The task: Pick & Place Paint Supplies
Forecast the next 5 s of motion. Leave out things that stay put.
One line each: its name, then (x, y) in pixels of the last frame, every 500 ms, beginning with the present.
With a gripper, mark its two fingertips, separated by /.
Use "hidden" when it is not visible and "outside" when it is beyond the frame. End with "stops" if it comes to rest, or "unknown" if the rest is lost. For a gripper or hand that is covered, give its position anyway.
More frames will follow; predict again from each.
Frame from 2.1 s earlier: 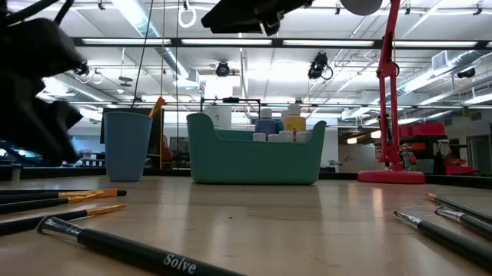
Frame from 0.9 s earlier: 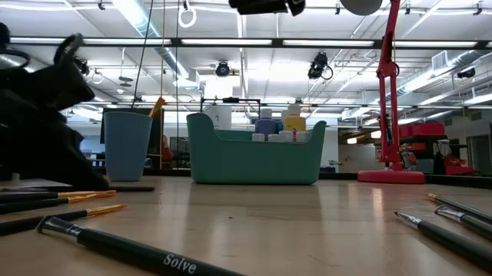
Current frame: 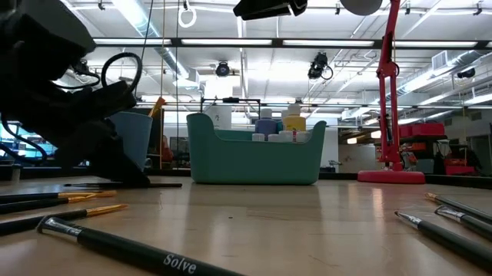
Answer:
thin black paintbrush: (123, 185) (124, 185) (128, 184) (133, 126) (133, 79) (127, 112) (127, 140) (131, 147) hidden hidden hidden
robot's left gripper: (147, 183)/(148, 185) (152, 200)/(155, 202) (156, 194)/(156, 194) (150, 132)/(150, 132) (136, 62)/(135, 62) (127, 109)/(126, 110) (128, 133)/(125, 134) (143, 132)/(138, 133) (146, 125)/(141, 126) (138, 92)/(134, 92) (144, 52)/(144, 48)

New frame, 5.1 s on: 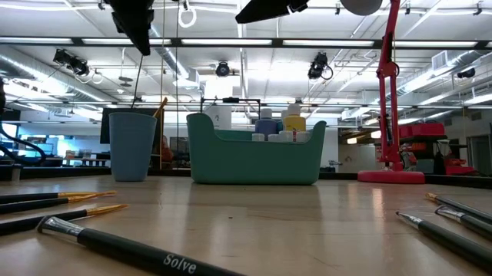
flat orange-bristled paintbrush: (55, 196) (55, 196) (55, 196) (55, 196) (56, 197) (56, 197) (57, 198) (62, 187) (68, 176) (96, 70) (116, 51)
fine paintbrush with gold ferrule: (51, 202) (51, 202) (51, 202) (55, 202) (59, 203) (63, 205) (68, 207) stops
pointed paintbrush with gold ferrule: (48, 196) (48, 196) (49, 196) (53, 197) (51, 198) (39, 202) (28, 205) stops
robot's left gripper: (144, 54)/(143, 51) (122, 101)/(120, 98) (108, 145)/(104, 143) (92, 156)/(81, 151) (80, 199)/(72, 197) (82, 171)/(73, 164) (81, 205)/(74, 204) (99, 203)/(99, 204) (129, 171)/(128, 171) (157, 27)/(157, 27) (153, 29)/(153, 29)
robot's right gripper: (237, 22)/(242, 21) (255, 39)/(249, 41) (255, 23)/(250, 37) (255, 23)/(251, 38) (263, 34)/(257, 46) (260, 31)/(252, 40) (260, 31)/(252, 39) (258, 28)/(250, 36) (258, 28)/(250, 36) (258, 28)/(250, 36) (253, 21)/(246, 30)

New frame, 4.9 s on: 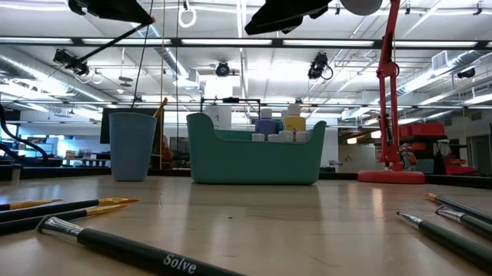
flat orange-bristled paintbrush: (110, 44) (142, 81) (155, 85) (161, 67) (166, 49) (155, 96) (148, 120) (142, 129) (138, 136) stops
robot's left gripper: (150, 21)/(150, 21) (164, 65)/(164, 65) (172, 71)/(173, 72) (196, 50)/(197, 50) (185, 21)/(185, 21) (175, 69)/(175, 69) (175, 90)/(177, 90) (184, 57)/(189, 57) (199, 19)/(202, 14) (191, 26)/(187, 17) (197, 31)/(193, 25)
robot's right gripper: (255, 23)/(247, 32) (253, 20)/(245, 30) (253, 21)/(245, 29) (255, 24)/(247, 32) (256, 25)/(247, 33) (255, 24)/(246, 31) (255, 24)/(247, 31) (255, 24)/(247, 32) (250, 17)/(242, 25) outside/(266, 5) (406, 103)/(363, 120)

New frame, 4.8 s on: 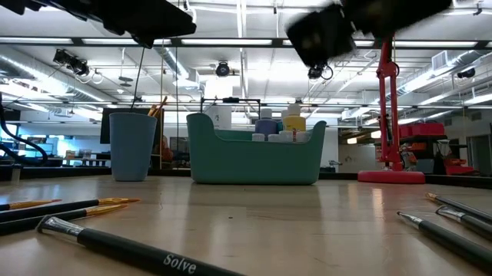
black brush with tan bristles: (461, 208) (461, 208) (461, 208) (461, 208) (461, 208) (461, 208) (461, 208) (435, 206) (374, 145) (289, 87) (210, 64)
angled black brush with silver ferrule: (466, 220) (466, 220) (466, 220) (466, 220) (466, 220) (466, 220) (466, 220) (423, 226) (354, 222) (327, 217) (327, 217)
round black brush with silver ferrule: (446, 236) (446, 236) (446, 236) (446, 236) (446, 236) (446, 236) (446, 236) (418, 241) (273, 253) (195, 258) (201, 258)
black brush with Solve lettering: (137, 252) (137, 252) (140, 252) (138, 252) (137, 252) (137, 252) (137, 252) (137, 252) (122, 251) (114, 249) (116, 248)
robot's left gripper: (195, 29)/(191, 22) (198, 34)/(195, 29) (199, 32)/(196, 27) (199, 32)/(196, 27) (201, 25)/(198, 20) (201, 24)/(198, 19) (201, 24)/(198, 19) (201, 24)/(198, 19) (201, 24)/(199, 18) (206, 20)/(204, 15) outside/(162, 1)
robot's right gripper: (377, 39)/(331, 60) (470, 140)/(412, 152) (434, 149)/(394, 151) (402, 146)/(375, 152) (406, 148)/(376, 149) (459, 172)/(411, 167) (463, 196)/(414, 188) (464, 222)/(433, 216) (437, 206)/(434, 206) (291, 61)/(291, 60) (229, 46)/(228, 45)

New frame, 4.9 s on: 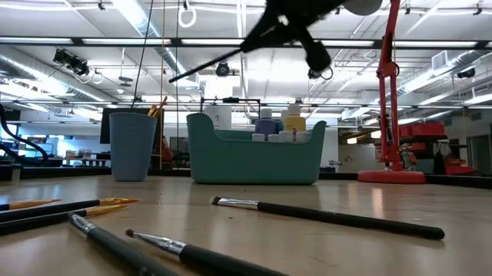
black brush with tan bristles: (215, 61) (189, 76) (162, 91) (140, 121) (138, 132) stops
round black brush with silver ferrule: (203, 258) (193, 258) (183, 259) (179, 259) (180, 259) (177, 259) stops
robot's left gripper: outside outside outside outside outside outside outside outside (202, 32)/(189, 22) (250, 93)/(237, 85) (257, 150)/(241, 146)
robot's right gripper: (242, 50)/(241, 49) (193, 62)/(192, 61) (177, 83)/(175, 81) (174, 82)/(168, 75) (170, 64)/(168, 57) (217, 83)/(216, 76) (302, 84)/(301, 82) (308, 75)/(309, 74) (293, 48)/(295, 50) stops

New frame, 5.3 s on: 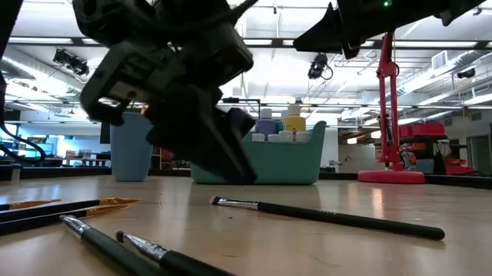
angled black brush with silver ferrule: (327, 217) (330, 213) (324, 204) (283, 174) (234, 182) (225, 184) stops
robot's left gripper: (253, 176)/(239, 175) (256, 229)/(245, 232) (258, 218)/(256, 218) (250, 168)/(249, 168) (171, 80)/(171, 80) (191, 100)/(186, 101) (174, 137)/(171, 138) stops
robot's right gripper: (293, 45)/(295, 48) (292, 44)/(293, 48) (292, 43)/(292, 47) (292, 43)/(292, 46) (291, 41)/(292, 45) (292, 43)/(293, 47) (284, 55)/(285, 58) (266, 119)/(267, 121) (259, 165)/(263, 165) (259, 177)/(265, 176) (265, 188)/(270, 187)

